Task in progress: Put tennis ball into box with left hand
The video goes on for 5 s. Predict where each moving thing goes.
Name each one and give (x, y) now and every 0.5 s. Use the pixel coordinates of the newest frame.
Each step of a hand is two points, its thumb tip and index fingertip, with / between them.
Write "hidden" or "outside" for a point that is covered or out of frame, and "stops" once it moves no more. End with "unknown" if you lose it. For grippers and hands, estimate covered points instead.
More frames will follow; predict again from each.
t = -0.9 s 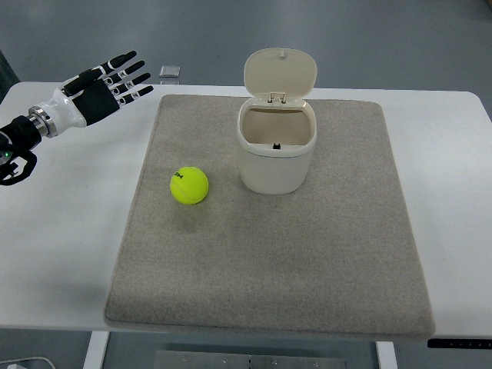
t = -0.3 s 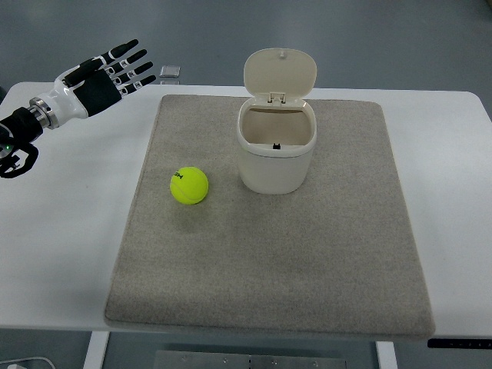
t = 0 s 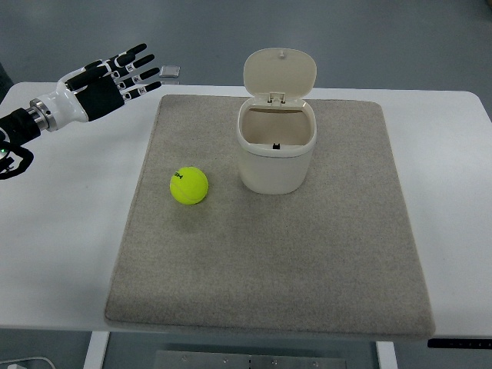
yellow tennis ball: (189, 185) (189, 185) (189, 185) (189, 185) (189, 185) (197, 142) (239, 109) (271, 115) (275, 137) (273, 145) (276, 145)
black and white robot hand: (135, 56)/(146, 45) (138, 123)/(153, 70) (141, 181)/(175, 124) (172, 210)/(217, 163) (181, 206)/(212, 177) (192, 163)/(221, 137) (231, 131)/(265, 107) (257, 132)/(299, 109) (252, 138)/(309, 103) (220, 146)/(275, 89) (184, 124)/(201, 51)

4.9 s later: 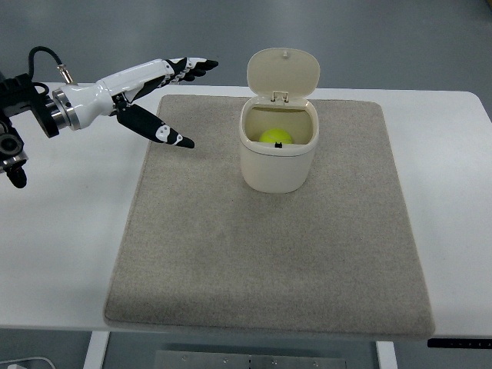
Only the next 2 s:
black and white robot hand: (194, 145)/(218, 64) (151, 51)/(145, 8) (146, 54)/(145, 24) (140, 57)/(145, 40) (135, 59)/(145, 53)

